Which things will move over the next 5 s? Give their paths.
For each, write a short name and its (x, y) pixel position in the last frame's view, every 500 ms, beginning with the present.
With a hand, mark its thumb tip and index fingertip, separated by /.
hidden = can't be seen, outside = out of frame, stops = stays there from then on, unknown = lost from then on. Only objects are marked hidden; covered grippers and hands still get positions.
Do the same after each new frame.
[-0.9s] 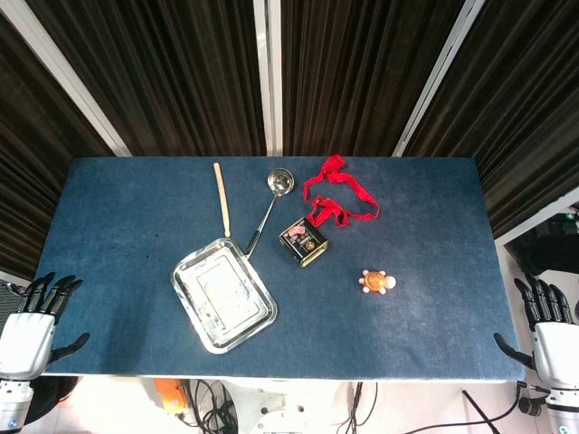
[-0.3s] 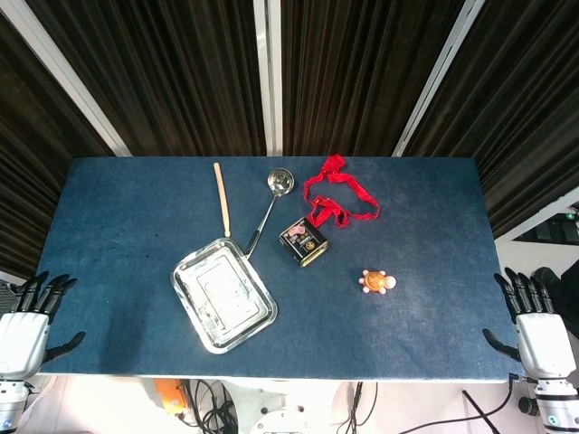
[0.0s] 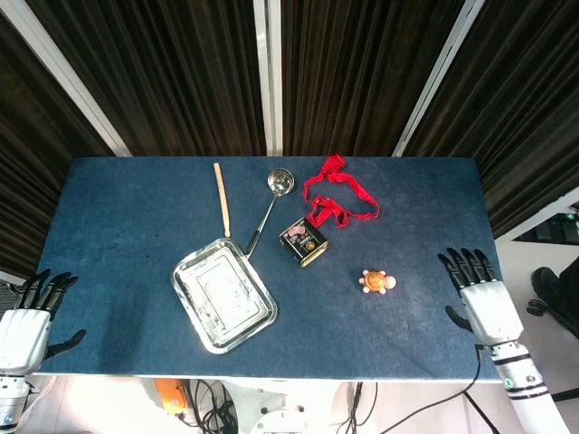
orange and pink toy turtle: (377, 282) (377, 282) (375, 279) (375, 279) (379, 279) (383, 280) (386, 281) (388, 281) stops
right robot hand: (446, 307)/(439, 255) (381, 288)/(365, 251) (372, 285)/(359, 262) (371, 284)/(360, 266) (375, 284)/(365, 267) (383, 287)/(371, 266) (387, 286)/(378, 267) (391, 286)/(383, 267) (395, 287)/(384, 260) (393, 285)/(386, 263) (400, 286)/(390, 254)

